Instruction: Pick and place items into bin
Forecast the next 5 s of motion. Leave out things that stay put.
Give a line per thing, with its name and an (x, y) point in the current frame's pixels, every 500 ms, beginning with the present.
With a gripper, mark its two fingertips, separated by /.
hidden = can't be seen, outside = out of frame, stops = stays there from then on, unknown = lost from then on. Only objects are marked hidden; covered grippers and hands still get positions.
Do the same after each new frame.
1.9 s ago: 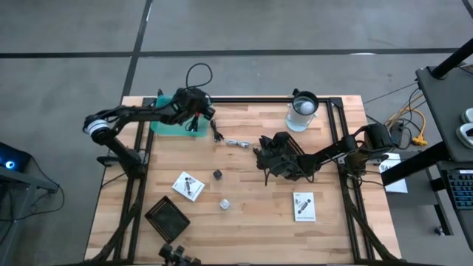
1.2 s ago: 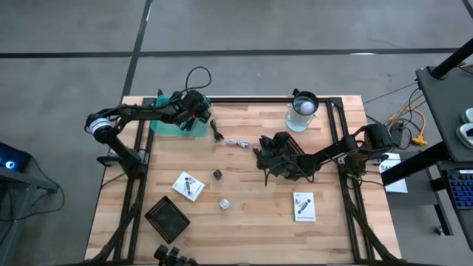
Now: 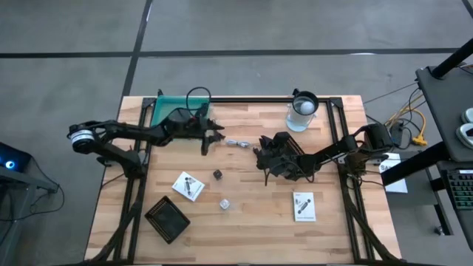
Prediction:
robot's right gripper: (260, 137)/(261, 136) (260, 137)/(261, 136) (249, 156)/(250, 152) (257, 158)/(261, 151) (258, 166)/(262, 158) (261, 166)/(264, 159) (256, 171)/(259, 162) (259, 170)/(263, 161) (262, 171)/(266, 163) (262, 168)/(266, 161) (263, 167)/(264, 165)

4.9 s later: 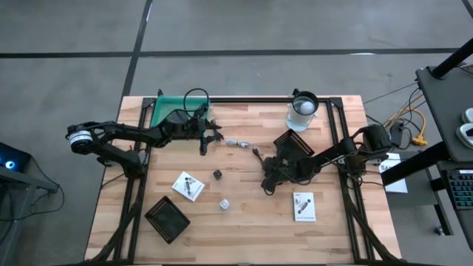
long black cable bundle: (261, 160) (256, 163) (252, 160) (252, 152) (252, 143) stops
robot's left gripper: (222, 128)/(223, 135) (222, 128)/(223, 135) (222, 128)/(223, 135) (222, 127)/(223, 134) (222, 129)/(223, 136) (227, 128)/(228, 138) (235, 132)/(234, 144) (243, 131)/(242, 143) (246, 131)/(245, 143) stops
robot's right gripper: (263, 167)/(265, 164) (264, 166)/(264, 166) (261, 162)/(261, 162) (259, 152)/(259, 152) (262, 143)/(262, 143) stops

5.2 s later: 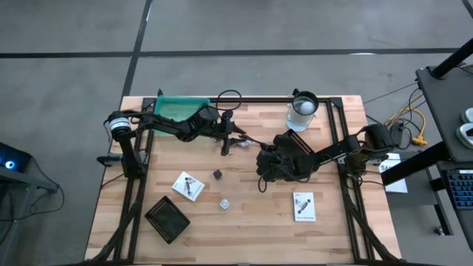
long black cable bundle: (252, 140) (252, 138) (252, 136) (247, 130) (239, 121) (231, 113) (214, 110) (205, 110) (201, 112) stops
robot's left gripper: (246, 133)/(245, 139) (246, 135)/(246, 137) (246, 135)/(246, 136) (244, 131)/(244, 132) (236, 122)/(236, 123) (227, 113)/(227, 114) (213, 110)/(213, 111) (208, 108)/(208, 109) (192, 112)/(193, 112) (190, 116)/(191, 117) (191, 116)/(192, 116)

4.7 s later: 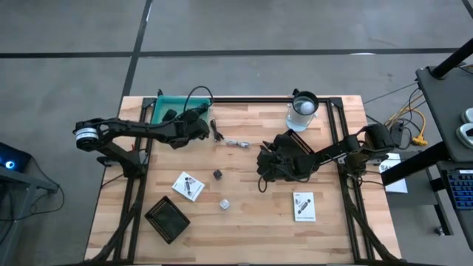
robot's left gripper: (190, 116)/(191, 117) (191, 116)/(193, 117) (189, 115)/(195, 117) (200, 114)/(206, 118) (221, 125)/(224, 132) (232, 138)/(232, 145) (234, 139)/(235, 146) (234, 137)/(235, 144) (233, 139)/(234, 145) (232, 140)/(233, 145) (233, 141)/(233, 141)

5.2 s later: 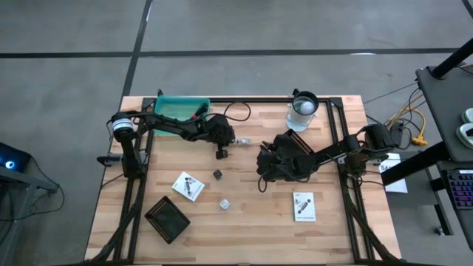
white cable bundle: (239, 141) (242, 140) (246, 138) (249, 137) (251, 139) (252, 142) stops
robot's left gripper: (233, 141)/(233, 141) (241, 142)/(241, 142) (240, 138)/(240, 138) (241, 136)/(241, 137) (245, 140)/(245, 141) (246, 142)/(246, 142) (246, 142)/(246, 143) (246, 143)/(246, 143) (246, 143)/(246, 143) (244, 142)/(244, 146) (244, 137)/(243, 143)

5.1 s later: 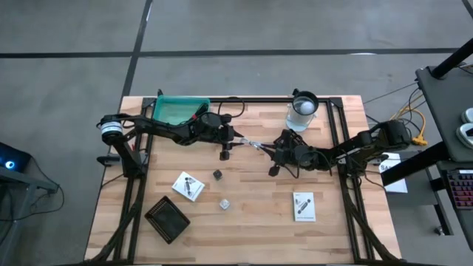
white cable bundle: (251, 143) (251, 143) (250, 144) (249, 145) (249, 144) (248, 137) (239, 129) (233, 122) (222, 115) (211, 110) (202, 108)
robot's left gripper: (244, 137)/(243, 143) (244, 137)/(243, 143) (246, 141)/(246, 146) (246, 141)/(246, 147) (246, 143)/(246, 145) (242, 135)/(242, 135) (234, 127)/(234, 127) (226, 120)/(226, 121) (216, 113)/(217, 114) (202, 113)/(202, 114) (196, 113)/(196, 114)

